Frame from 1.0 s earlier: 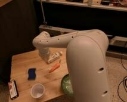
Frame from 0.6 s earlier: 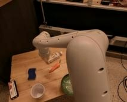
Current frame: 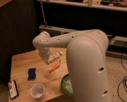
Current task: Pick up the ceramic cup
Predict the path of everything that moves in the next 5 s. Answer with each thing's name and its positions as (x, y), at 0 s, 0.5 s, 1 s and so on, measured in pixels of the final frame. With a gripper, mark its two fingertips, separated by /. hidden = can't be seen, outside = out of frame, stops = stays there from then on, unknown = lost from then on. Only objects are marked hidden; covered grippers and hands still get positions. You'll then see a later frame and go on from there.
white cup: (38, 91) (38, 91) (38, 91) (38, 91) (38, 91) (38, 91) (38, 91) (38, 91) (38, 91) (38, 90) (39, 88)
robot's right gripper: (45, 60)/(47, 60) (45, 60)/(47, 60) (45, 60)/(46, 60) (45, 60)/(46, 60) (39, 66)/(43, 66) (37, 74)/(49, 72) (36, 79)/(48, 76) (36, 84)/(49, 81) (37, 87)/(50, 84) (40, 87)/(51, 84) (43, 85)/(45, 84)

